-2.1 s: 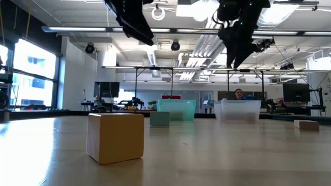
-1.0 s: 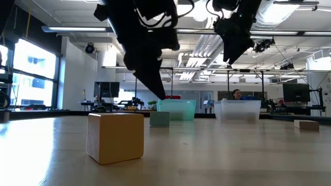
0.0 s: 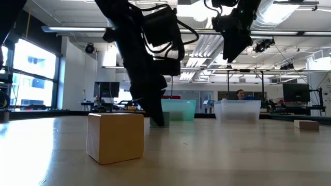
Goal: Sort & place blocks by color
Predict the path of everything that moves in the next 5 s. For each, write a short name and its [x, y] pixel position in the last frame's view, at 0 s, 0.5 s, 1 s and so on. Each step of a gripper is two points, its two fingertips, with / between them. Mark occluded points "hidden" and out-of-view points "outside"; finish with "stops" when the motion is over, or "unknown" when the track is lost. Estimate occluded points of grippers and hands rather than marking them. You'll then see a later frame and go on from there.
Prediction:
green block: [159, 119] [160, 119] [154, 97] [147, 70] [140, 42] hidden hidden hidden hidden hidden hidden
robot's left gripper: [159, 119]/[162, 125] [162, 122]/[163, 125] [159, 115]/[159, 116] [159, 97]/[159, 97] [135, 58]/[135, 58] [84, 21]/[83, 19] outside outside outside outside outside
robot's right gripper: [224, 60]/[228, 63] [224, 60]/[228, 63] [224, 60]/[228, 63] [224, 60]/[228, 63] [224, 60]/[228, 63] [223, 60]/[228, 63] [223, 60]/[228, 63] [221, 56]/[227, 61] [213, 31]/[216, 42] [225, 7]/[224, 22] [264, 34]/[260, 43]

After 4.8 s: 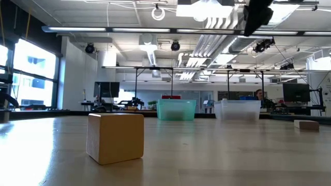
tan wooden block: [306, 125] [306, 125] [306, 125] [306, 125] [306, 125] [306, 125] [306, 125] [306, 125] [292, 116] [269, 102] [246, 89]
robot's left gripper: outside outside [48, 1]/outside [64, 3]/outside [69, 7]/[69, 3] stops
robot's right gripper: [246, 23]/[244, 35] [272, 41]/[268, 47] [284, 47]/[283, 51] [275, 54]/[273, 57] [285, 79]/[271, 79] [307, 99]/[283, 99] outside/[311, 108] [325, 115]/[297, 113] [323, 127]/[295, 123] [314, 130]/[302, 128] [260, 105]/[255, 101]

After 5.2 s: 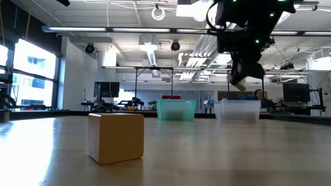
tan wooden block: [237, 83] [233, 92] hidden hidden hidden hidden hidden hidden hidden hidden hidden
yellow-orange cube: [115, 137] [115, 137] [115, 137] [115, 137] [115, 137] [115, 137] [115, 137] [115, 137] [115, 137] [116, 137] [159, 104]
robot's left gripper: [70, 6]/[70, 2] [72, 5]/[71, 1] [75, 6]/[76, 3] [86, 10]/[87, 4] outside outside [142, 28]/[103, 19] [155, 84]/[111, 85] [152, 146]/[103, 164] [155, 145]/[137, 151] [178, 115]/[170, 119]
robot's right gripper: [234, 86]/[233, 82] [221, 80]/[224, 79] [228, 102]/[232, 101] [227, 98]/[234, 98] [217, 67]/[224, 71] [214, 53]/[221, 60] [215, 44]/[222, 52] [218, 36]/[225, 46] [219, 36]/[226, 46] [221, 39]/[227, 47] [221, 38]/[228, 47]

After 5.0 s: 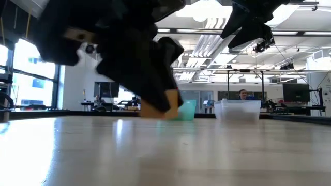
yellow-orange cube: [159, 104] [180, 80] [181, 81] [180, 80] [178, 79] [174, 83] [172, 96] [174, 113] stops
robot's left gripper: [178, 115]/[170, 119] [191, 80]/[190, 83] [184, 83]/[185, 85] [183, 75]/[185, 76] [178, 76]/[180, 76] [177, 79]/[180, 79] [170, 85]/[173, 85] [170, 86]/[173, 86] [171, 75]/[175, 72] [168, 38]/[167, 31] [135, 29]/[131, 19]
robot's right gripper: [221, 38]/[228, 47] [222, 38]/[228, 47] [224, 39]/[227, 46] [222, 41]/[225, 45] [223, 43]/[226, 45] [224, 43]/[228, 46] [223, 43]/[228, 47] [223, 43]/[228, 47] [224, 43]/[228, 47] [218, 40]/[222, 43] [215, 47]/[220, 47]

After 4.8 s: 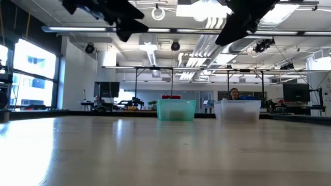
robot's left gripper: [151, 31]/[147, 21] [117, 38]/[111, 28] [99, 52]/[91, 44] [97, 49]/[91, 42] stops
robot's right gripper: [216, 44]/[220, 45] [221, 51]/[226, 52] [240, 61]/[245, 64] [249, 62]/[252, 66] [254, 63]/[256, 68] [260, 47]/[255, 56] [259, 45]/[253, 53] stops

